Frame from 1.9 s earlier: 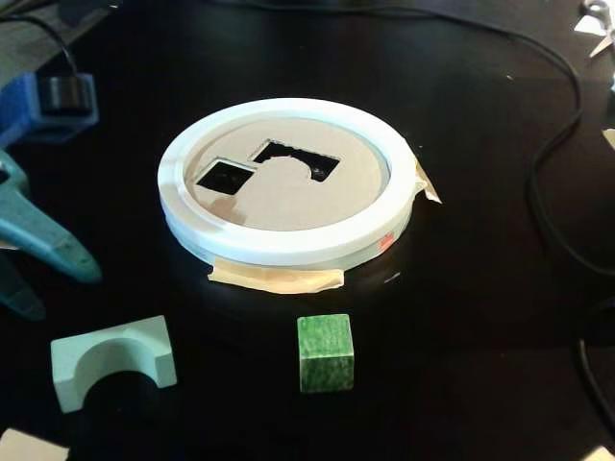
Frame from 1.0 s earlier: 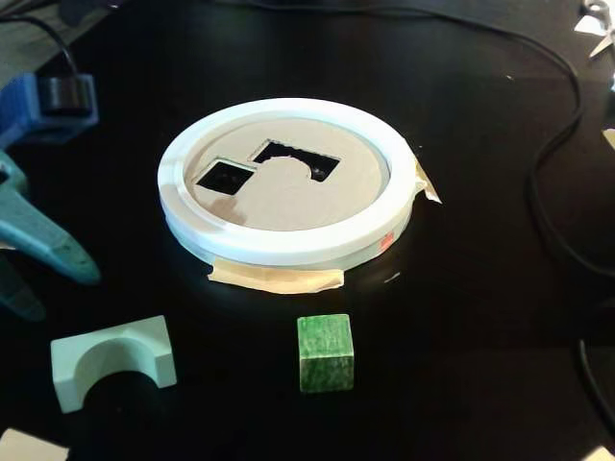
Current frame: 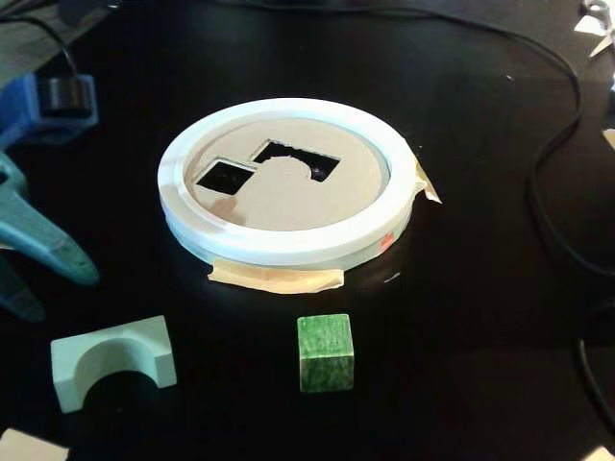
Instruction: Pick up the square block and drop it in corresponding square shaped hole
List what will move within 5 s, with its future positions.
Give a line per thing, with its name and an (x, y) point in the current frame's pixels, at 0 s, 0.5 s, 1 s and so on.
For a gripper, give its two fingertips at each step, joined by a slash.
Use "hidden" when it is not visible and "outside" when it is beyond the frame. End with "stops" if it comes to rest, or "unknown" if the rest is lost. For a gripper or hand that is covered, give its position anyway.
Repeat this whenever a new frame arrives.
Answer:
green wooden cube: (326, 353) (326, 353) (326, 353) (326, 353) (326, 353) (326, 353) (326, 353) (326, 353) (299, 356) (284, 349) (270, 275)
gripper: (55, 328)/(109, 309) (55, 327)/(110, 307) (55, 204)/(78, 125) (180, 175)/(273, 98) (248, 314)/(368, 291) (273, 344)/(392, 331) (277, 355)/(394, 352) (275, 358)/(383, 356) (275, 361)/(315, 360) (280, 359)/(319, 358) (256, 283)/(296, 280)

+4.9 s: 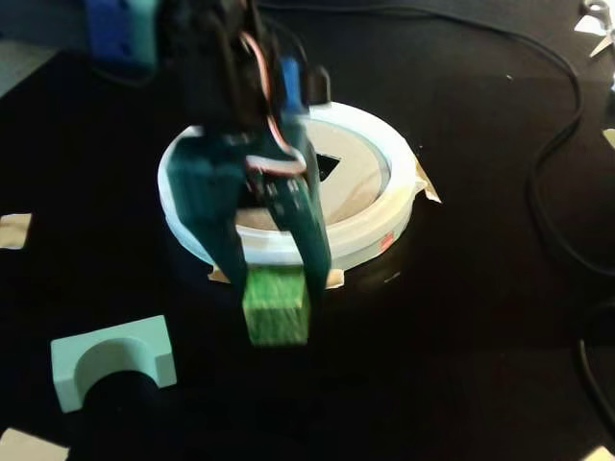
green wooden cube: (277, 306) (243, 151) (221, 138) (206, 133) (219, 157) (223, 163) stops
gripper: (266, 308)/(306, 306) (233, 150)/(270, 147) (209, 72)/(240, 73) (196, 137)/(225, 143) (198, 144)/(227, 150) (198, 144)/(256, 156) (197, 117)/(257, 124) (213, 145)/(277, 152) (224, 148)/(287, 153) (230, 151)/(291, 156) (228, 162)/(289, 169)

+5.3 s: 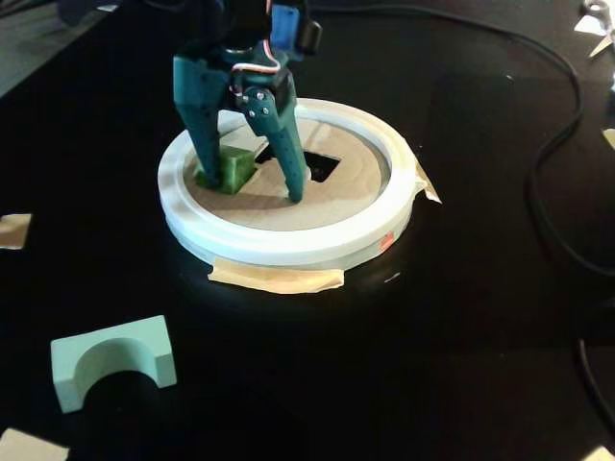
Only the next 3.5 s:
gripper: (221, 189)/(282, 202) (225, 197)/(286, 211) (232, 169)/(317, 182) (129, 88)/(207, 63) (0, 212)/(19, 173) (40, 327)/(66, 312) (40, 353)/(71, 347) (40, 353)/(71, 347)

